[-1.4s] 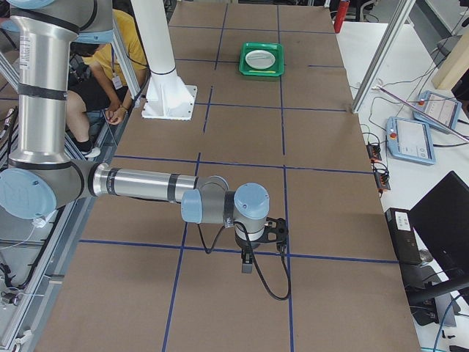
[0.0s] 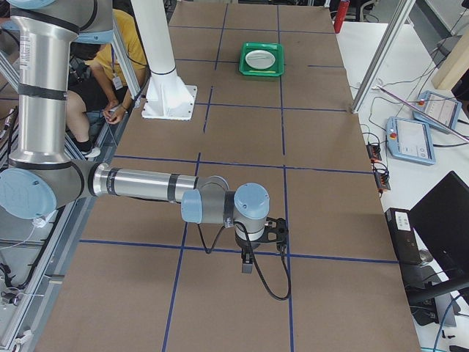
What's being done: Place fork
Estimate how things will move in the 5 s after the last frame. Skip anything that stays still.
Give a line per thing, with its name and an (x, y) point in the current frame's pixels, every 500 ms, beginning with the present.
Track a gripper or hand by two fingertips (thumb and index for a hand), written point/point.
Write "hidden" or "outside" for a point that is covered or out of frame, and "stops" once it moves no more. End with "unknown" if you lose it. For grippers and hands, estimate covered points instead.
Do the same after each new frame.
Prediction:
pale plastic fork: (259, 59) (259, 59) (259, 59) (259, 59) (259, 59) (259, 59) (259, 57) (261, 53) (263, 49) (265, 44) (265, 44)
right gripper: outside outside (262, 54)/(262, 51) (260, 56)/(260, 53) (258, 58)/(258, 56) (256, 60)/(256, 58) (256, 59)/(256, 57) (257, 54)/(257, 52) (259, 50)/(259, 48) (261, 45)/(261, 43) (261, 45)/(261, 44)
hand on the left: (111, 111)/(108, 119) (103, 111)/(100, 117) (96, 111)/(92, 116) (96, 109)/(92, 114) (98, 106)/(94, 111) (100, 103)/(97, 109) (102, 103)/(98, 109) (102, 103)/(98, 108) (102, 102)/(99, 107) (103, 101)/(99, 106) (107, 99)/(103, 105)
hand on the right: (111, 117)/(109, 123) (114, 115)/(114, 121) (117, 113)/(119, 119) (119, 110)/(122, 116) (121, 107)/(124, 113) (122, 105)/(126, 110) (121, 105)/(125, 111) (121, 104)/(125, 110) (121, 104)/(125, 109) (121, 103)/(125, 109) (117, 99)/(120, 105)

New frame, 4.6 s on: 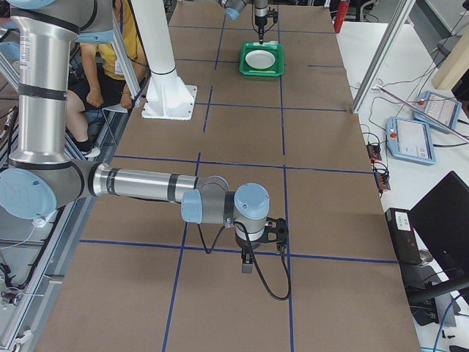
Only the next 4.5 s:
right gripper: (261, 44)/(261, 43) (262, 45)/(262, 44) (262, 46)/(262, 44) (262, 47)/(262, 45) (261, 40)/(261, 38) (261, 34)/(261, 31) (261, 28)/(261, 25) outside outside outside

